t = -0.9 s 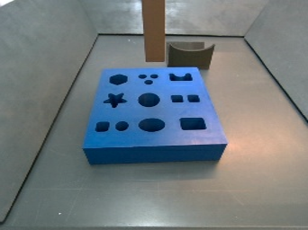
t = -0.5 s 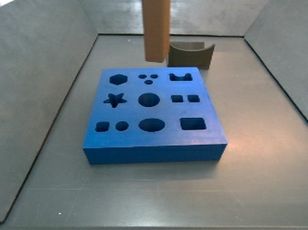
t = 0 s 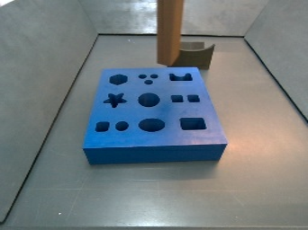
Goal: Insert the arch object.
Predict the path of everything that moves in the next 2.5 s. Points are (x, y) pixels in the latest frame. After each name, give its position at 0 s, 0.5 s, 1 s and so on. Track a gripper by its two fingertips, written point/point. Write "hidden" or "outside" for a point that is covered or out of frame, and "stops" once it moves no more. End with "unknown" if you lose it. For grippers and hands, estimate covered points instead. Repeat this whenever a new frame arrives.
brown arch peg: (169, 23) (175, 21) (183, 35) (185, 46) (184, 55) (183, 64)
robot gripper: outside outside (193, 24)/(187, 18) (192, 30)/(186, 23) (189, 40)/(185, 33) (186, 50)/(183, 42)

